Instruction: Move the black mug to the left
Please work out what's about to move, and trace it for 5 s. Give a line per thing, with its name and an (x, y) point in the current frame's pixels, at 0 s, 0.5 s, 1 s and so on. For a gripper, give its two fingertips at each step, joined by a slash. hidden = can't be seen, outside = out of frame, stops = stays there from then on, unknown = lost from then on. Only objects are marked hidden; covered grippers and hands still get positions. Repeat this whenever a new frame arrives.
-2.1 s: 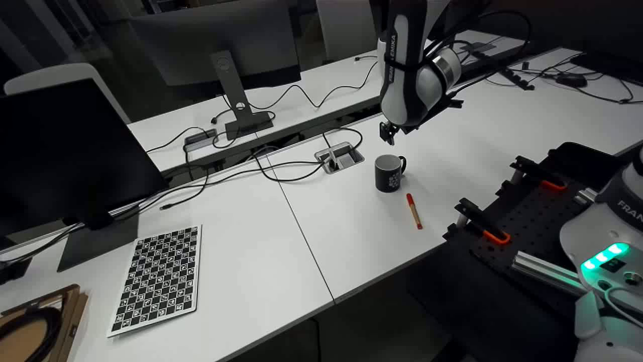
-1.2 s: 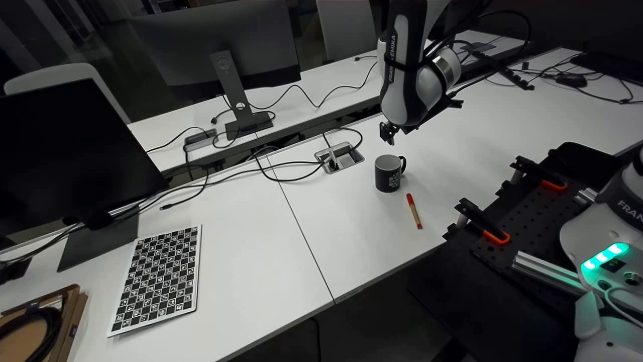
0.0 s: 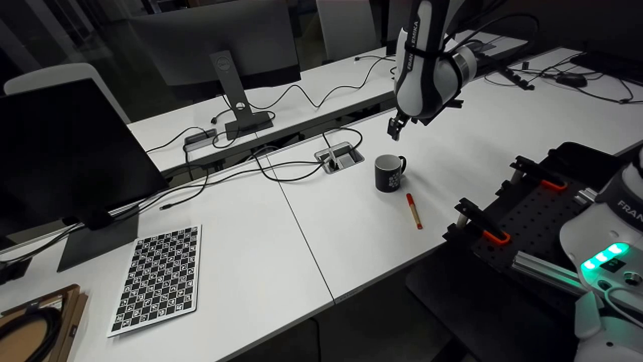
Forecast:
gripper: (413, 123)/(396, 139) (415, 123)/(406, 142) (414, 128)/(412, 148) (407, 126)/(407, 146) (400, 129)/(408, 148) (399, 136)/(411, 154) (398, 143)/(413, 160) (395, 147)/(412, 163) (399, 154)/(408, 162) (403, 158)/(407, 161) (403, 158)/(406, 161)

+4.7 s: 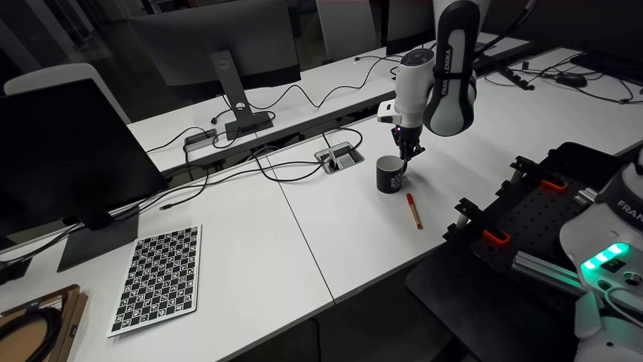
black mug: (390, 174) (384, 175) (370, 177) (354, 182) (345, 191) (339, 203) (334, 215) (338, 217) stops
gripper: (403, 158)/(407, 161) (400, 158)/(403, 161) (382, 160)/(385, 163) (366, 162)/(369, 165) (355, 169)/(358, 172) (347, 180)/(351, 183) (340, 192)/(344, 194) (339, 193)/(344, 196) (332, 186)/(350, 196) (331, 166)/(352, 181) (339, 123)/(356, 141)

